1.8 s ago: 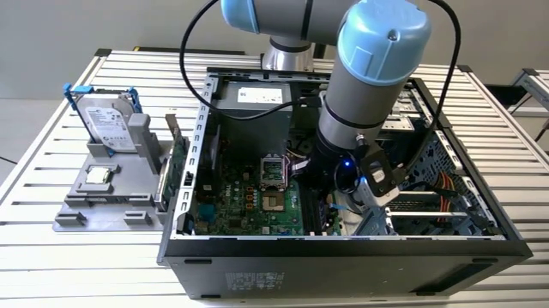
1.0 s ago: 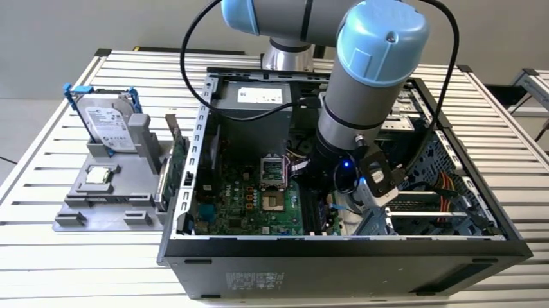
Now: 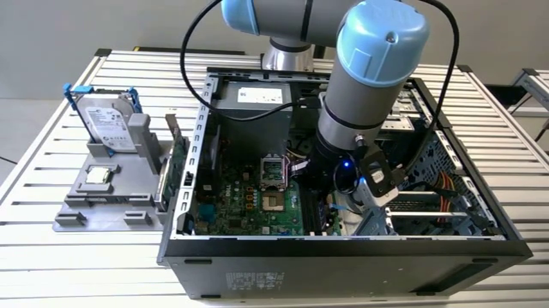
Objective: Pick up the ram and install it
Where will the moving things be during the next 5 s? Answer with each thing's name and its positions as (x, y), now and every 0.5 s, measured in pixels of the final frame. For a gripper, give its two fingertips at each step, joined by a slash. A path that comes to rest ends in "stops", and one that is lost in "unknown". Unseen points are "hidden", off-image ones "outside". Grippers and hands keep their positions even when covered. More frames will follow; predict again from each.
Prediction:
gripper: (320, 197)/(320, 197) (342, 194)/(301, 194) (346, 192)/(299, 192) (350, 182)/(301, 182) (353, 176)/(303, 177) (327, 180)/(327, 180) stops

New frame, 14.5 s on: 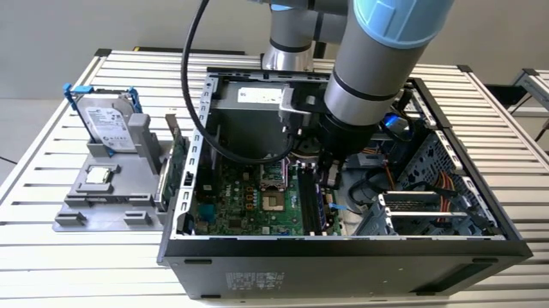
gripper: (320, 181)/(320, 181) (319, 182)/(319, 182) (320, 183)/(320, 183) (321, 183)/(321, 183) (322, 185)/(322, 185) (323, 187)/(323, 187) (322, 190)/(322, 190) (321, 190)/(321, 190) (324, 184)/(324, 184) (326, 177)/(326, 177) (329, 170)/(329, 170)

